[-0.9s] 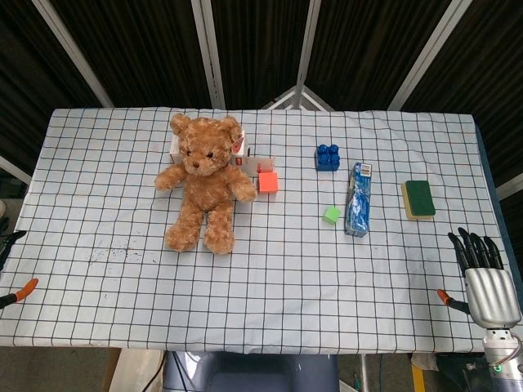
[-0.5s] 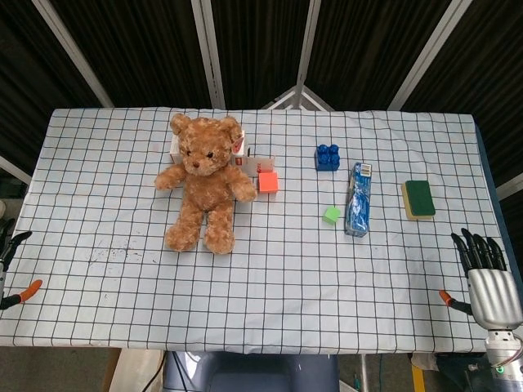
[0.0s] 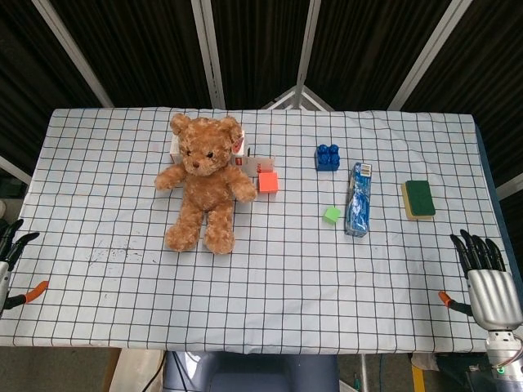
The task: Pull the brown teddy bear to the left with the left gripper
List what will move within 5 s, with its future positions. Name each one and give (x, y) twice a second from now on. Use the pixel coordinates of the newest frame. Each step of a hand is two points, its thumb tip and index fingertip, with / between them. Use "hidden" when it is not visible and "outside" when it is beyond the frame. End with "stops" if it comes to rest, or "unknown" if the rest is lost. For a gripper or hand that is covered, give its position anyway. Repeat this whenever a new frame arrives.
left robot hand: (47, 282)/(39, 234) (79, 277)/(73, 220) (116, 221)/(109, 183) (128, 202)/(120, 172) (148, 200)/(141, 171) (165, 197)/(158, 169) (170, 190)/(166, 167) (169, 186)/(166, 168) (169, 185)/(166, 169) (168, 184)/(165, 170) (166, 179)/(161, 168)

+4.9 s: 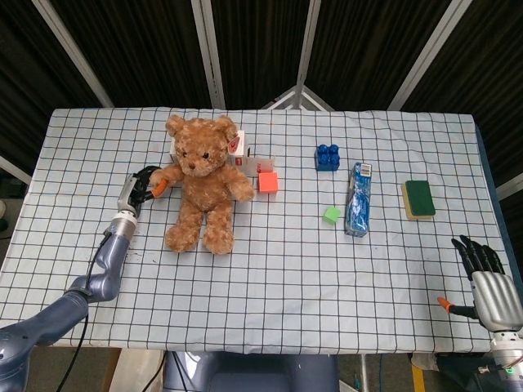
brown teddy bear: (203, 183) (205, 182) (199, 180) (191, 180) (189, 180) (191, 181) (186, 181) (183, 182) (186, 182) stops
left robot hand: (165, 180)/(161, 169) (168, 176)/(163, 165) (166, 164)/(159, 153) (158, 178)/(155, 166) (158, 181)/(154, 170) (159, 182)/(155, 171) (158, 185)/(153, 174) (153, 185)/(148, 175) (153, 183)/(149, 172) (155, 181)/(152, 168) (144, 188)/(133, 162)

